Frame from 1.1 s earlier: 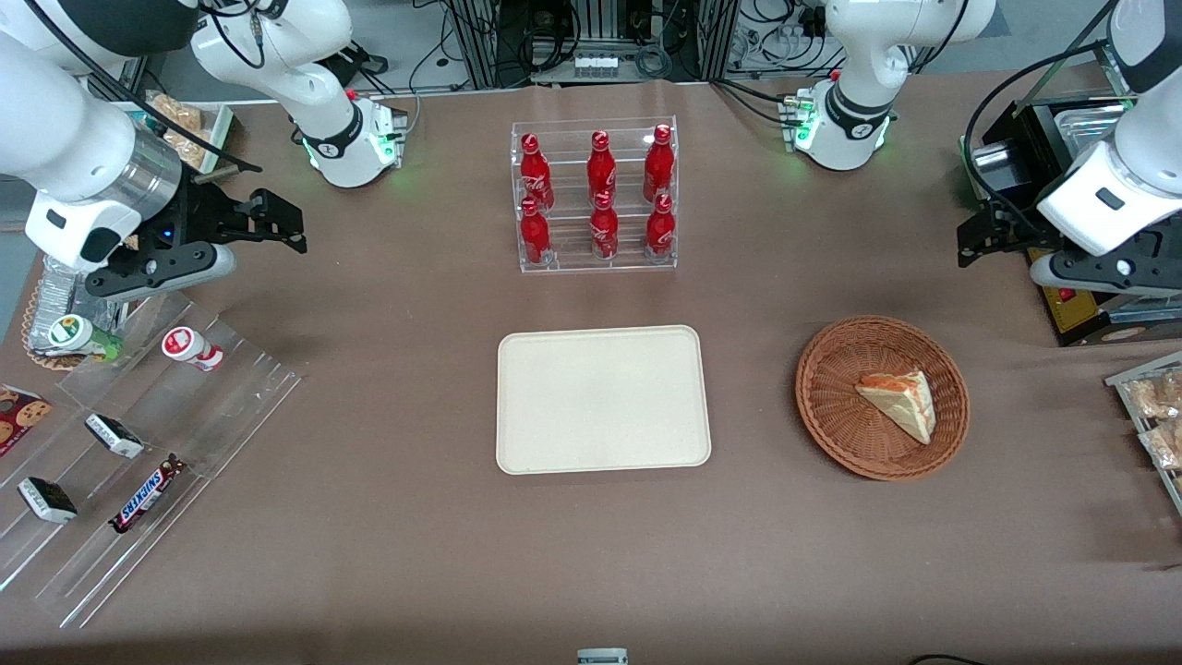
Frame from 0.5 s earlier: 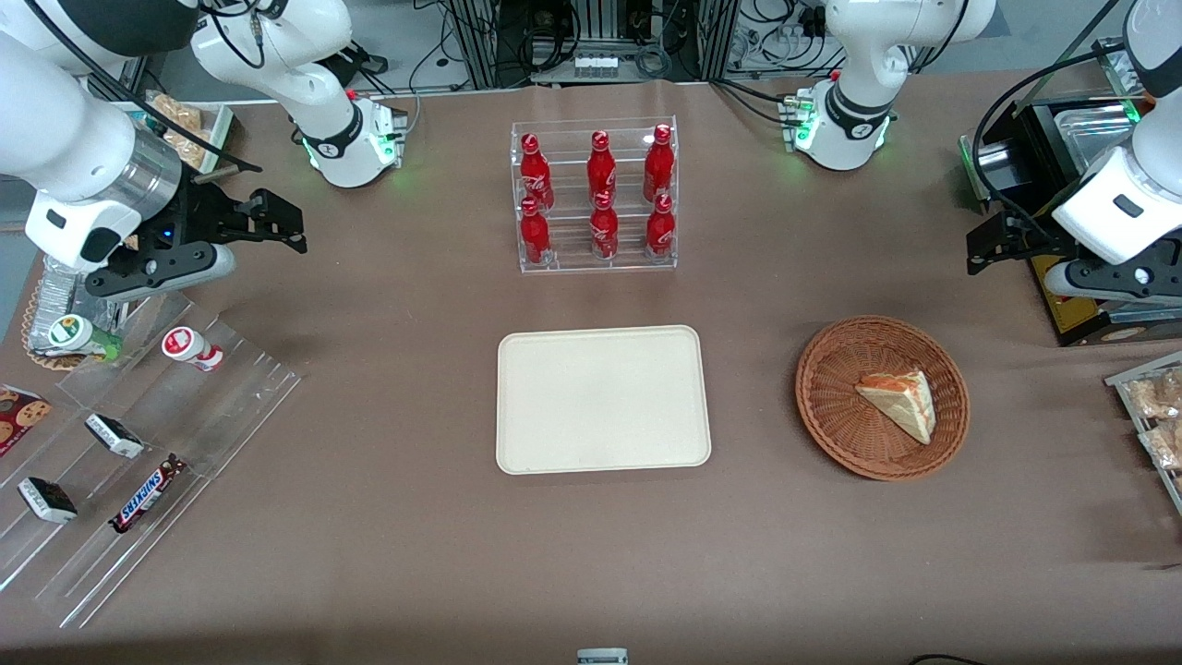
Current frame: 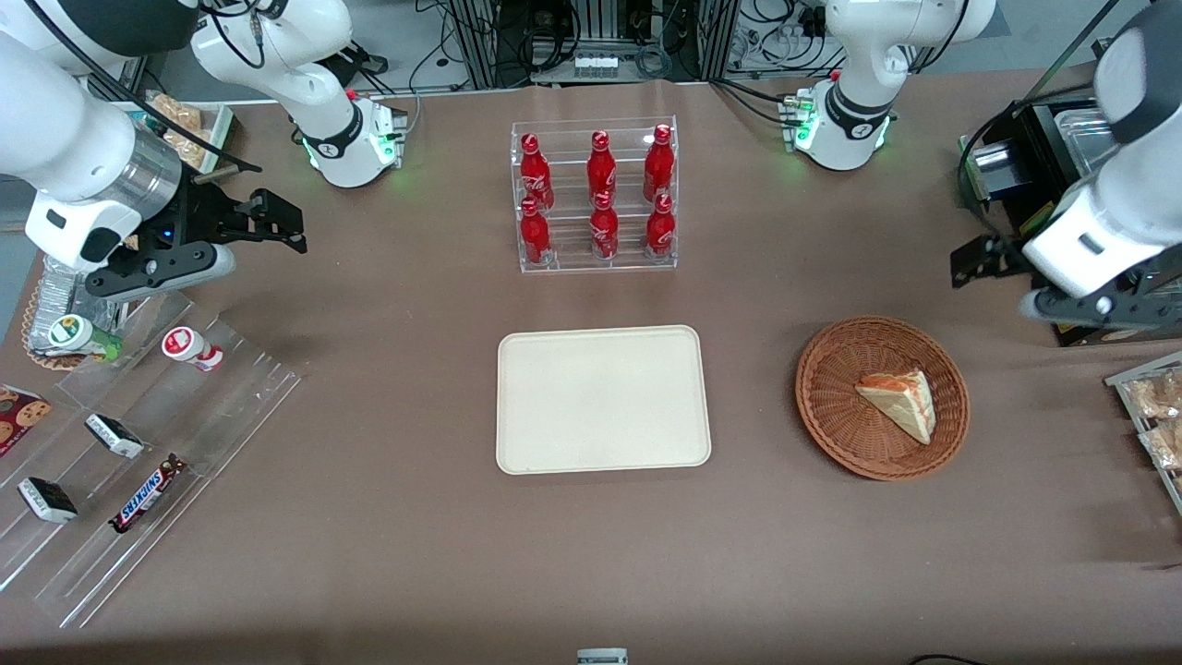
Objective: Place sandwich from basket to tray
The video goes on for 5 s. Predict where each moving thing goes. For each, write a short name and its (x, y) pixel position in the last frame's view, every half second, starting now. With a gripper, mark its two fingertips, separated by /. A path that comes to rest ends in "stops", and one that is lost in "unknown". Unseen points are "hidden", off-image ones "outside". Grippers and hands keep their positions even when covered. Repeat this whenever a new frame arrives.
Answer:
triangular sandwich: (901, 403) (901, 403) (901, 403) (894, 406) (865, 419) (710, 424) (650, 417) (621, 407) (602, 401) stops
gripper: (957, 283)/(1030, 288) (902, 348)/(961, 347) (900, 388)/(934, 355) (905, 400)/(917, 377) (887, 408)/(894, 400) (709, 400)/(717, 398) (614, 382)/(621, 380) (595, 383)/(616, 379) (597, 379)/(654, 365) (729, 378)/(790, 358) (896, 340)/(964, 324)

